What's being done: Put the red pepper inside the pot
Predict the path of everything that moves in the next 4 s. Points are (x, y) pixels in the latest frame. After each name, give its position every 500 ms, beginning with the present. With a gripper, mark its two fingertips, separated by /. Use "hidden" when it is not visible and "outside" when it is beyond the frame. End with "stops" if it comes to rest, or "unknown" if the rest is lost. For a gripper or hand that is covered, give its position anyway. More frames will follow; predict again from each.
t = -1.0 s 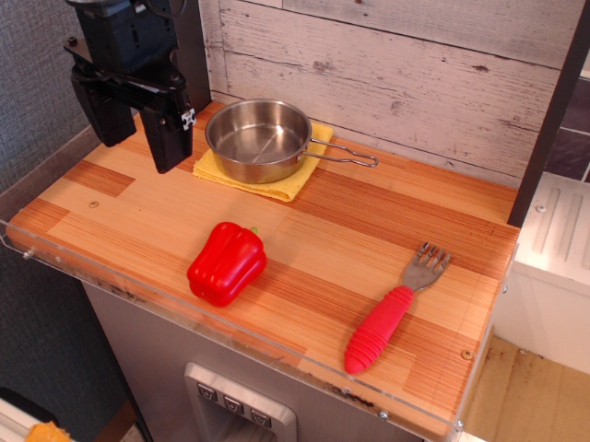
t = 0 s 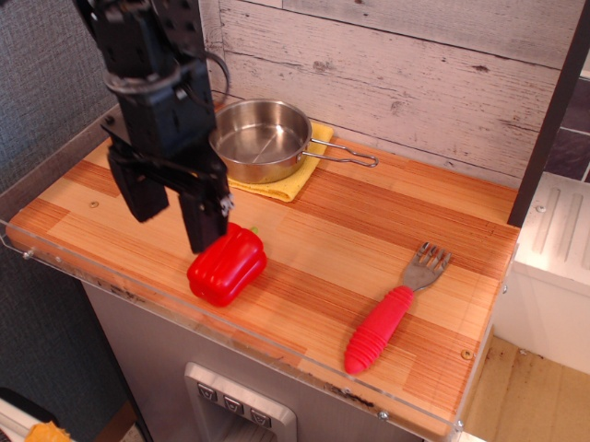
red bell pepper: (227, 263) (224, 262) (225, 262) (230, 258) (232, 227) (232, 156) (242, 132) (261, 128) (259, 139)
black robot gripper: (152, 215)/(208, 247) (157, 251)/(211, 287) (171, 267)/(223, 304) (181, 272)/(221, 301) (186, 242)/(224, 266) (189, 172)/(227, 191) (203, 144)/(241, 160) (224, 134)/(265, 148) (225, 125)/(276, 142)

